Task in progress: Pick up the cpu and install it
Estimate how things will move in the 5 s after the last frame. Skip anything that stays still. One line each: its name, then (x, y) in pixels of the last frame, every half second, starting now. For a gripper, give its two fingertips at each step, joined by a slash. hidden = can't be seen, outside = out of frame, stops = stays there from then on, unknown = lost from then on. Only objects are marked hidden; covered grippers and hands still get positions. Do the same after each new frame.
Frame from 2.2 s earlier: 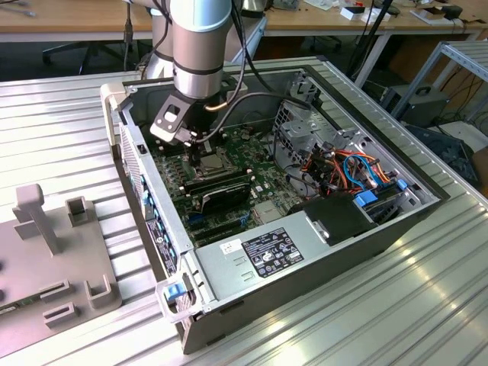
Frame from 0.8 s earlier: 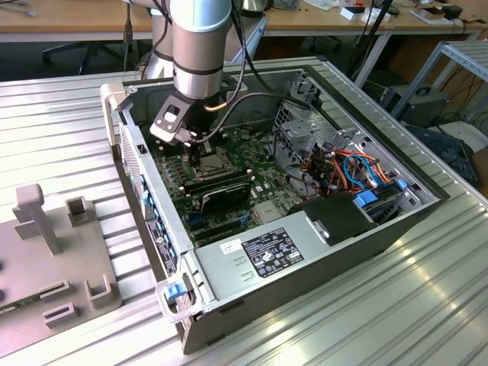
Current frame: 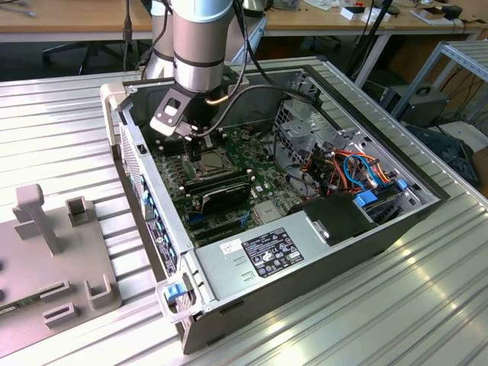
gripper: (196, 159)/(196, 158) (196, 158)/(196, 158) (201, 157)/(201, 157) (208, 155)/(208, 155) (213, 154)/(213, 154) stops

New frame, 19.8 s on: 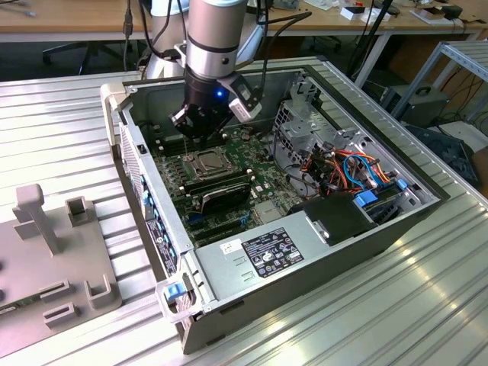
gripper: (201, 146)/(201, 147) (200, 147)/(200, 147) (196, 148)/(196, 148) (191, 149)/(190, 149) (185, 150)/(185, 150) (184, 150)/(184, 150) (185, 147)/(184, 147) (185, 146)/(184, 146) (183, 144)/(183, 144) stops

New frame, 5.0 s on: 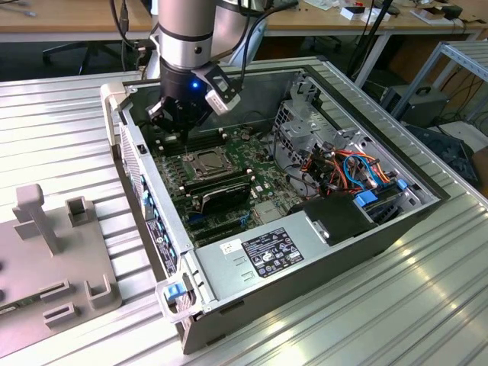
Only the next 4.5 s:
metal CPU socket lever: (186, 145) (186, 145) (186, 145) (186, 145) (186, 145) (186, 145) (188, 145) (191, 145) (195, 144) (198, 144)
gripper: (183, 141)/(183, 141) (183, 141)/(182, 141) (183, 140)/(182, 140) (183, 138)/(182, 138) (183, 137)/(183, 137) (183, 136)/(182, 137) (182, 137)/(182, 137) (184, 137)/(183, 137) (187, 136)/(187, 136) (194, 136)/(194, 136)

